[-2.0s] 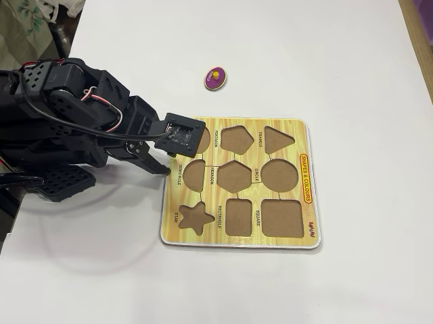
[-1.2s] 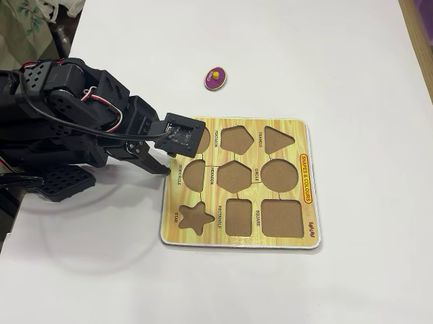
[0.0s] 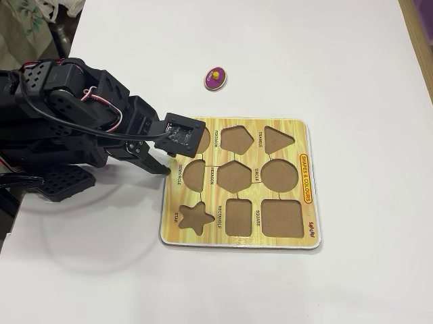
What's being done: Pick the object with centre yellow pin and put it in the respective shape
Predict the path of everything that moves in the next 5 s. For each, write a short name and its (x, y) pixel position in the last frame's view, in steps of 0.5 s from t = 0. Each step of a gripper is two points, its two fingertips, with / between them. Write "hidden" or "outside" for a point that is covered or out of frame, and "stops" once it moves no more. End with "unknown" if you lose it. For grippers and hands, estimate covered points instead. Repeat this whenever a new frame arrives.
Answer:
gripper: (174, 161)/(169, 174) (173, 161)/(168, 174) (166, 165)/(161, 177) (159, 160)/(153, 172) (160, 138)/(154, 151) (176, 101)/(175, 113) (189, 72)/(190, 83) (209, 59)/(207, 70) (209, 59)/(208, 69) (208, 68)/(207, 78) (210, 65)/(209, 75)

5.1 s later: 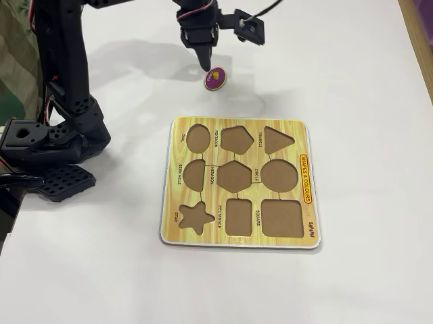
purple oval piece with yellow pin: (215, 78) (215, 78) (215, 78) (218, 77) (221, 75) (222, 74) (223, 73) (223, 72) (221, 73) (217, 74) (214, 76)
gripper: (208, 63)/(207, 73) (208, 63)/(207, 73) (207, 71)/(206, 80) (209, 72)/(207, 82) (219, 66)/(218, 75) (221, 67)/(219, 77) (225, 67)/(224, 77) (227, 73)/(225, 83) (225, 75)/(225, 82) (223, 77)/(223, 83) (217, 77)/(217, 84)

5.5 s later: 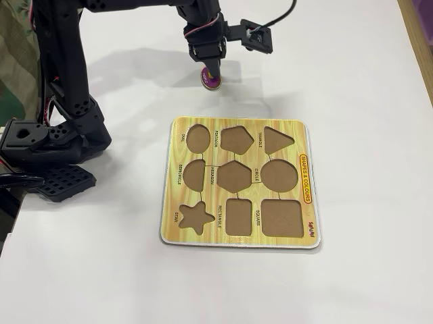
purple oval piece with yellow pin: (210, 78) (209, 78) (208, 79) (208, 79) (206, 80) (206, 80) (210, 86) (219, 97) (207, 104) (195, 112) (192, 117)
gripper: (216, 71)/(215, 78) (210, 78)/(210, 85) (207, 81)/(207, 88) (205, 84)/(205, 90) (202, 86)/(202, 90) (202, 86)/(202, 89) (211, 84)/(211, 87) (219, 95)/(218, 98) (198, 103)/(197, 106) (189, 113)/(188, 117) (192, 115)/(191, 118)

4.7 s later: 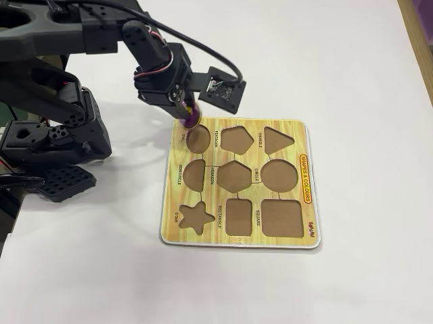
purple oval piece with yellow pin: (190, 115) (193, 119) (192, 126) (191, 134) (190, 136) (192, 133) (197, 133) (198, 135) (198, 136) (200, 136) (207, 135)
gripper: (193, 111)/(192, 114) (196, 114)/(194, 118) (198, 120)/(196, 123) (192, 132)/(190, 135) (192, 133)/(191, 136) (197, 127)/(195, 131) (199, 131)/(198, 134) (201, 130)/(199, 134) (201, 132)/(199, 135) (209, 131)/(207, 135) (210, 132)/(208, 135)

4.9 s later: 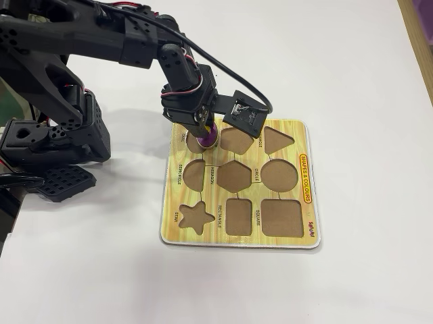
purple oval piece with yellow pin: (206, 134) (207, 139) (203, 143) (198, 145) (194, 145) (192, 144) (190, 140) (189, 138) (196, 137) stops
gripper: (210, 131)/(208, 134) (210, 136)/(209, 139) (207, 138)/(206, 142) (202, 141)/(200, 144) (198, 142)/(197, 145) (192, 139)/(191, 142) (191, 133)/(190, 136) (191, 134)/(190, 137) (201, 131)/(200, 134) stops

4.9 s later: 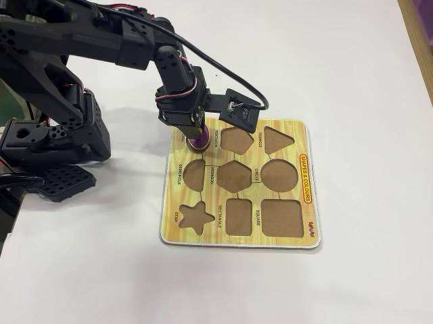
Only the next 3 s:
gripper: (201, 132)/(200, 135) (201, 132)/(199, 140) (201, 132)/(197, 147) (201, 134)/(195, 150) (191, 145)/(184, 161) (201, 141)/(195, 159) (176, 157)/(168, 173)

